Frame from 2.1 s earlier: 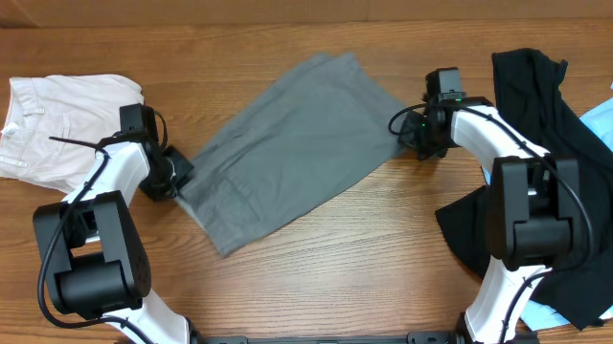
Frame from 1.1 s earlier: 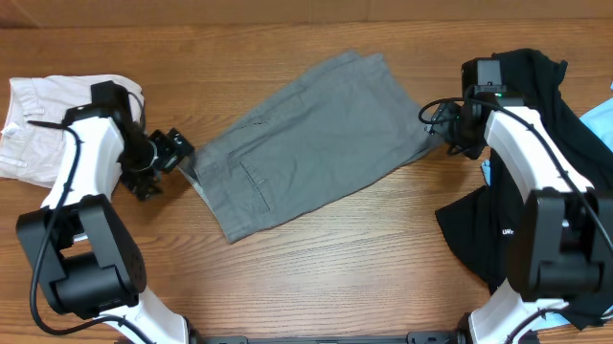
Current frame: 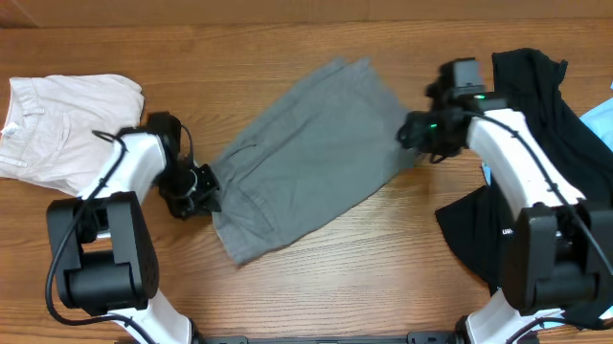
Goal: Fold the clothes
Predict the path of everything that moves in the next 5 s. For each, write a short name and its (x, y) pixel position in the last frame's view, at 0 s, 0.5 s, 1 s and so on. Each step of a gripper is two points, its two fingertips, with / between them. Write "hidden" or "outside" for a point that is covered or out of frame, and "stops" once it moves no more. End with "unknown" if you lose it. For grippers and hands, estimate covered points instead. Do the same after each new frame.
grey shorts: (308, 158) (300, 159) (291, 161) (283, 162) (294, 167) (303, 170) (303, 169) (303, 168) (303, 172) (316, 174) (337, 170)
robot's left gripper: (218, 210)/(218, 210) (197, 154)/(197, 154) (211, 129)/(211, 129) (215, 129)/(216, 128) (250, 117)/(252, 115) (307, 139)/(315, 138) (276, 133)/(310, 127) (242, 117)/(273, 109) (240, 180)/(271, 174) (241, 194)/(272, 190) (251, 85)/(286, 79)
robot's right gripper: (400, 140)/(424, 144) (321, 164)/(333, 160) (238, 204)/(250, 196) (305, 171)/(326, 167) (348, 172)/(366, 170) (345, 181)/(362, 179) (362, 177)/(388, 177) (326, 170)/(349, 165) (336, 219)/(362, 214) (368, 191)/(399, 189) (398, 153)/(434, 159)

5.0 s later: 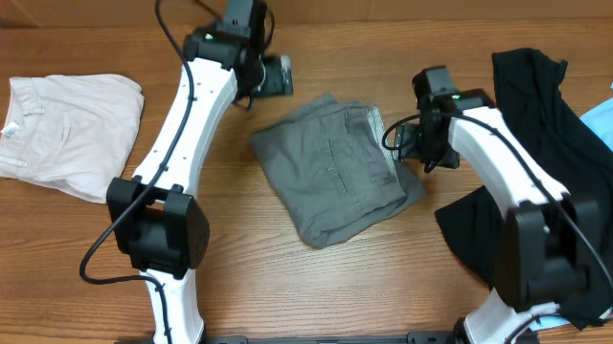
grey shorts: (337, 170) (332, 178) (330, 183) (338, 180) (338, 180) (340, 180) (272, 156) (186, 127) (127, 113) (108, 123) (108, 123)
robot's left gripper: (251, 85)/(286, 79) (265, 141)/(282, 139) (255, 182)/(269, 181) (269, 122)/(312, 116) (271, 162)/(313, 158) (290, 159)/(314, 157) (311, 153)/(312, 153) (170, 91)/(171, 90) (49, 114)/(56, 109) (22, 110)/(34, 99) (96, 107)/(120, 93)
robot's right gripper: (398, 153)/(434, 159) (367, 184)/(392, 190) (382, 179)/(408, 182) (387, 174)/(416, 178) (385, 175)/(418, 178) (385, 175)/(418, 179) (399, 169)/(437, 175) (416, 149)/(458, 158) (416, 149)/(458, 158) (416, 150)/(459, 159) (406, 151)/(450, 159)

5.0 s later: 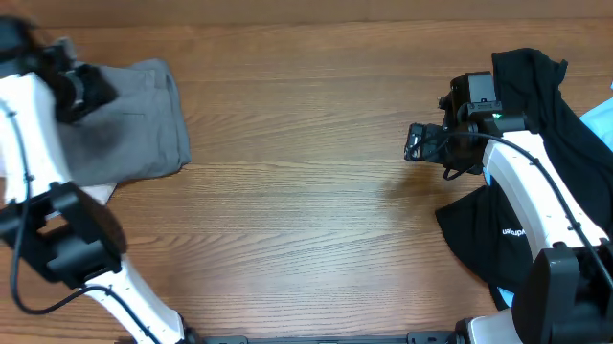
grey shorts: (108, 123) (108, 123) (106, 123) (59, 129) stops
folded off-white shorts: (71, 134) (71, 134) (71, 134) (19, 141) stops
robot's left gripper: (96, 107)/(120, 93) (195, 102)/(214, 101) (170, 138)/(190, 136) (111, 159)/(131, 148) (144, 111)/(175, 103) (175, 153)/(225, 145) (178, 208)/(229, 199) (131, 207)/(194, 202) (130, 240)/(192, 234) (132, 247)/(193, 241) (132, 247)/(193, 241)
robot's right gripper: (406, 151)/(450, 159) (405, 154)/(449, 162) (405, 155)/(449, 163) (405, 155)/(449, 163) (404, 147)/(448, 155) (402, 161)/(445, 171) (408, 189)/(454, 202) (453, 183)/(506, 192) (454, 202)/(508, 213) (461, 206)/(515, 218) (449, 192)/(499, 195)

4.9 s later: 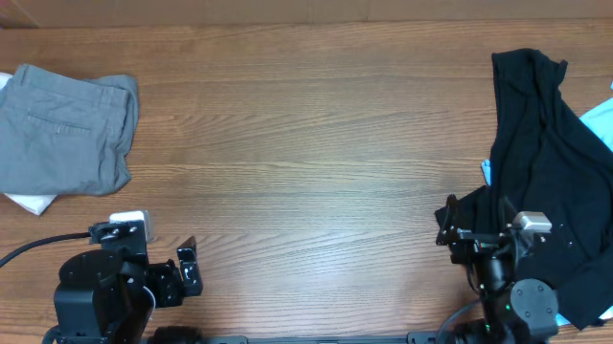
robot's left gripper: (132, 247)/(193, 241) (132, 247)/(193, 241) (132, 247)/(193, 241) (132, 247)/(193, 241) (146, 245)/(202, 241) (158, 209)/(211, 207) (171, 200)/(223, 205) stops

